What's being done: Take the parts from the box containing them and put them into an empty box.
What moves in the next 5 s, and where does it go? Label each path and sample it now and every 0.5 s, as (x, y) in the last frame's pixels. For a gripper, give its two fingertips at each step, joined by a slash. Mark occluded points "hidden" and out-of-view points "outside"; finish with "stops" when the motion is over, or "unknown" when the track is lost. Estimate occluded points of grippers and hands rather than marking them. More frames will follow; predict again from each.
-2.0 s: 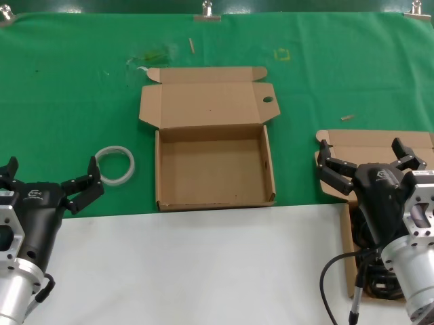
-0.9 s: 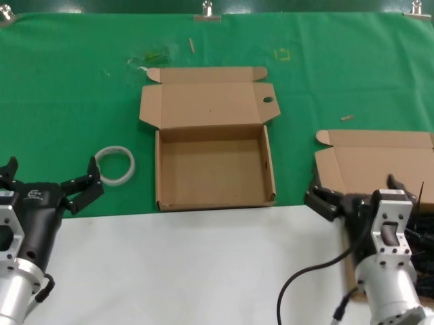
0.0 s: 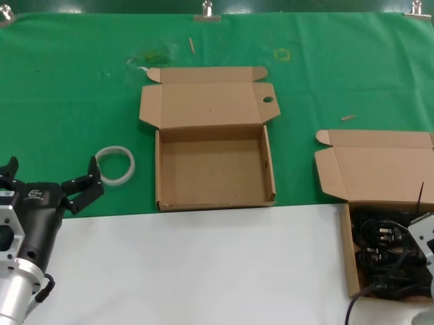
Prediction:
bundled black power cord: (403, 229) (403, 229) (401, 229) (400, 228) (398, 220) (389, 190) (254, 146) (217, 153) (213, 156) (224, 172) (224, 172)
robot's right gripper: (419, 253)/outside outside outside (433, 236)/outside (433, 226)/outside (422, 205)/(428, 199) (281, 160)/(287, 154) (246, 165)/(251, 159) (242, 164)/(249, 157) (242, 165)/(259, 149) (256, 152)/(296, 131)

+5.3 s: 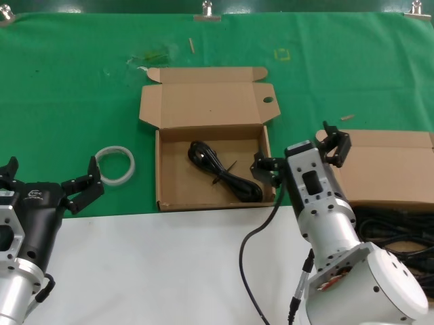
robot's right gripper: (264, 146)/(321, 126) (281, 136)/(350, 125) (297, 133)/(368, 130) (310, 139)/(378, 143) stops

